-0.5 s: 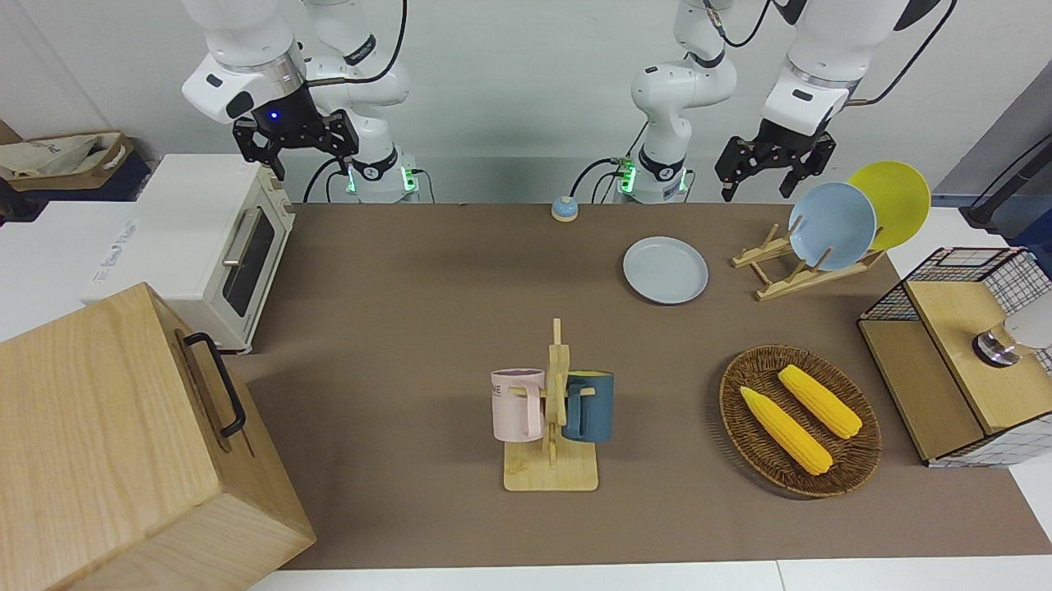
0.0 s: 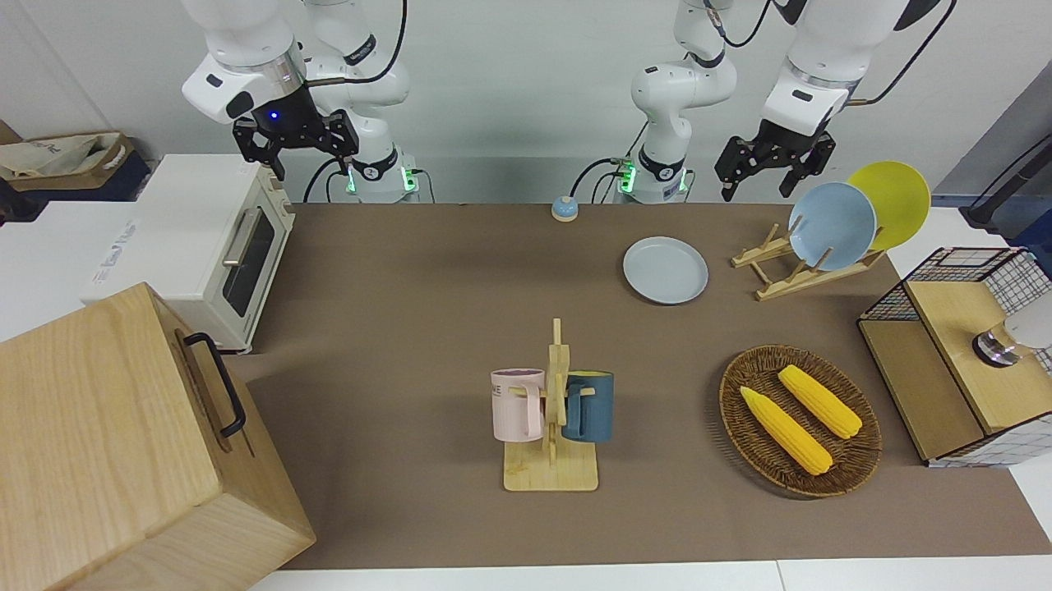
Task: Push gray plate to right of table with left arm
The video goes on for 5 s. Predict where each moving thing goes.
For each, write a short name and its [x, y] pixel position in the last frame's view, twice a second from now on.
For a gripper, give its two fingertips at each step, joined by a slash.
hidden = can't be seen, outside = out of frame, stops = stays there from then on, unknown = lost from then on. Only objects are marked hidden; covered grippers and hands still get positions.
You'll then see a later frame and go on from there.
robot's left gripper: [728, 197]/[782, 193] [728, 196]/[781, 192] [724, 193]/[776, 188] [739, 197]/[787, 191] [722, 214]/[764, 208] [710, 234]/[748, 229] [703, 253]/[740, 248] [695, 269]/[731, 264] [695, 278]/[713, 275] [701, 277]/[704, 277] [699, 277]/[700, 277]

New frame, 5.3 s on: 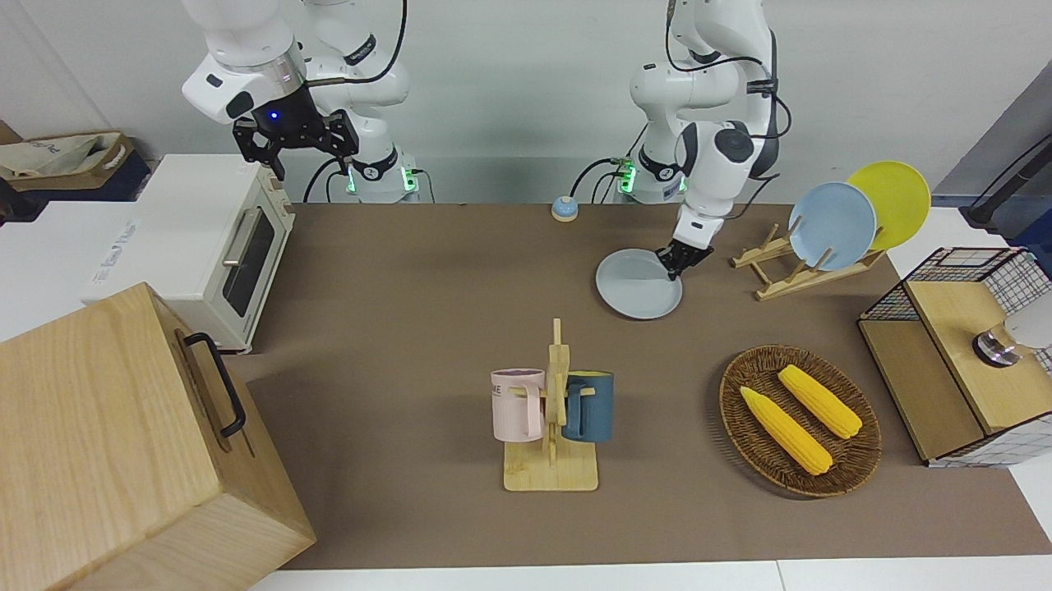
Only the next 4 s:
gray plate: [638, 284] [581, 289] [524, 291] [496, 296] stops
robot's left gripper: [671, 278]/[672, 277] [615, 282]/[616, 282] [554, 280]/[554, 280] [531, 283]/[532, 283] [520, 289]/[542, 280] [528, 285]/[565, 274] [604, 270]/[648, 266] [689, 239]/[737, 237] [739, 201]/[792, 199]

